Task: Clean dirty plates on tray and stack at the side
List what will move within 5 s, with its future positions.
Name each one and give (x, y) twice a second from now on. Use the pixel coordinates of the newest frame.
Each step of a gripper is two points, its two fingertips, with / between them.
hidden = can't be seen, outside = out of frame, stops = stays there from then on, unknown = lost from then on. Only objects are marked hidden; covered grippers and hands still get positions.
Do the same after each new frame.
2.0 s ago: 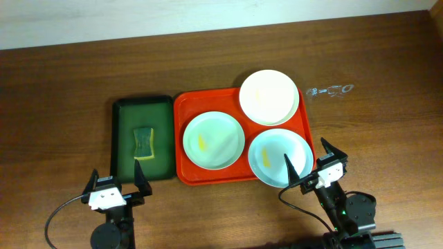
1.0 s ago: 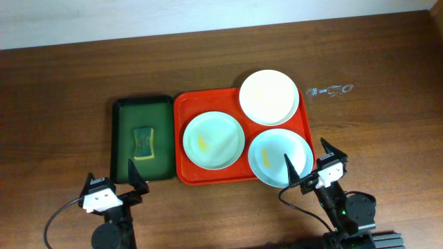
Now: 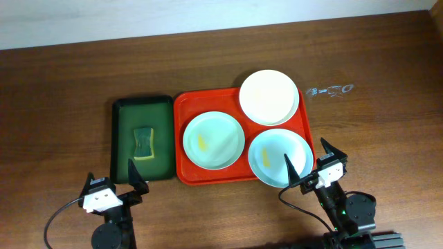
robot's left gripper: (93, 172)/(128, 160) (93, 172)/(128, 160) (93, 172)/(128, 160) (93, 172)/(128, 160) (96, 169)/(132, 159) (89, 158)/(133, 154) (107, 126)/(143, 124) (122, 123)/(143, 119) (114, 122)/(136, 116) (115, 122)/(136, 116) (123, 131)/(140, 127)
robot's right gripper: (286, 155)/(320, 140) (286, 155)/(320, 140) (286, 155)/(320, 140) (286, 155)/(320, 140) (285, 155)/(318, 140) (301, 141)/(336, 129) (285, 109)/(303, 111) (239, 127)/(250, 126) (238, 128)/(245, 126) (241, 133)/(245, 132) (243, 133)/(243, 133)

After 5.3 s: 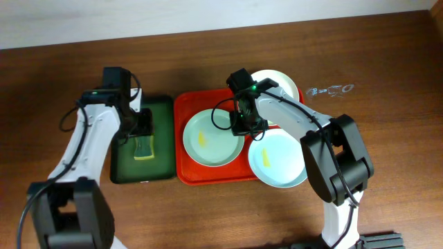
green and yellow sponge: (144, 143) (144, 143) (144, 144) (143, 136) (139, 121) (139, 120) (159, 125) (191, 131) (195, 130) (202, 131) (209, 139)
robot's left gripper: (134, 132)/(151, 130) (138, 141)/(152, 141) (140, 143)/(152, 143) (142, 122)/(142, 122) (138, 116)/(138, 116) (139, 119)/(139, 119) (166, 116)/(166, 116) (194, 130)/(194, 130) (210, 135)/(210, 135) (197, 130)/(197, 130) (213, 132)/(213, 132)

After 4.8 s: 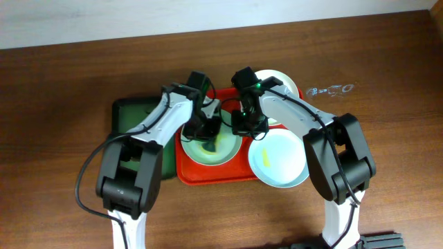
green and yellow sponge: (208, 139) (209, 139) (196, 133) (152, 132) (141, 141) stops
robot's left gripper: (214, 140)/(214, 140) (196, 127)/(196, 127) (207, 130)/(207, 130) (146, 128)/(146, 128) (131, 143)/(148, 139) (110, 109)/(146, 100) (110, 110)/(146, 100) (110, 110)/(146, 100) (85, 113)/(117, 95) (73, 119)/(102, 98) (73, 119)/(102, 98)

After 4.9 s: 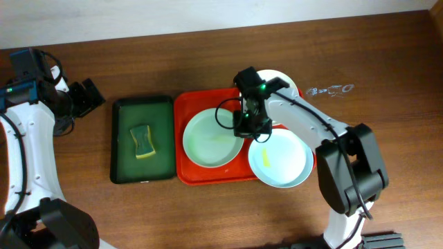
pale green plate: (214, 138) (186, 111) (151, 107) (128, 98) (135, 93) (137, 91) (140, 97) (187, 103) (294, 97) (339, 114) (340, 122)
robot's right gripper: (242, 136)/(243, 136) (215, 112)/(216, 112) (175, 107)/(175, 107) (152, 86)/(152, 86) (156, 82)/(156, 82) (157, 82)/(157, 81) (157, 81)/(157, 81) (178, 92)/(178, 92) (314, 86)/(314, 86) (371, 131)/(372, 131) (355, 129)/(377, 139)

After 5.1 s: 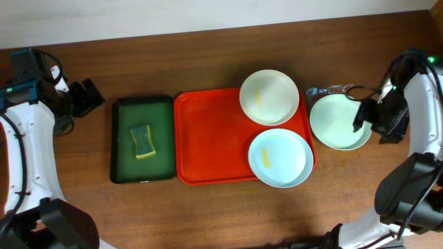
light blue plate: (280, 158) (280, 158) (280, 158) (271, 157) (233, 151) (219, 145) stops
robot's left gripper: (73, 119)/(102, 98) (73, 119)/(102, 98) (73, 119)/(102, 98) (73, 119)/(102, 98) (73, 119)/(102, 98) (73, 119)/(102, 98) (73, 119)/(102, 98) (110, 136)/(139, 119) (127, 138)/(150, 131) (132, 141)/(150, 136) (140, 143)/(146, 142)
robot's right gripper: (354, 133)/(378, 142) (311, 163)/(327, 167) (308, 163)/(315, 165) (310, 166)/(311, 166) (251, 156)/(251, 156) (246, 147)/(253, 149) (250, 144)/(255, 144) (247, 145)/(252, 144) stops

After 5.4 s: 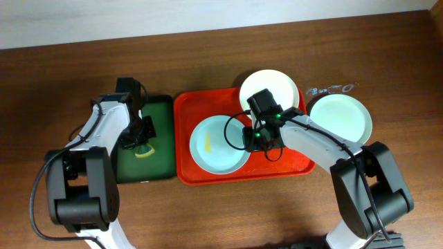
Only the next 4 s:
green and yellow sponge: (142, 142) (143, 136) (143, 130) (144, 123) (144, 123) (144, 123) (153, 124) (191, 130) (199, 133)
robot's left gripper: (143, 142)/(143, 142) (141, 135)/(141, 135) (145, 122)/(145, 122) (145, 122)/(145, 122) (145, 122)/(145, 122) (145, 122)/(145, 122) (154, 124)/(154, 124) (193, 128)/(193, 128) (203, 132)/(203, 132)
robot's right gripper: (248, 145)/(251, 145) (255, 151)/(255, 151) (254, 148)/(260, 149) (253, 144)/(257, 145) (255, 146)/(256, 146) (251, 145)/(251, 145) (250, 143)/(250, 143) stops

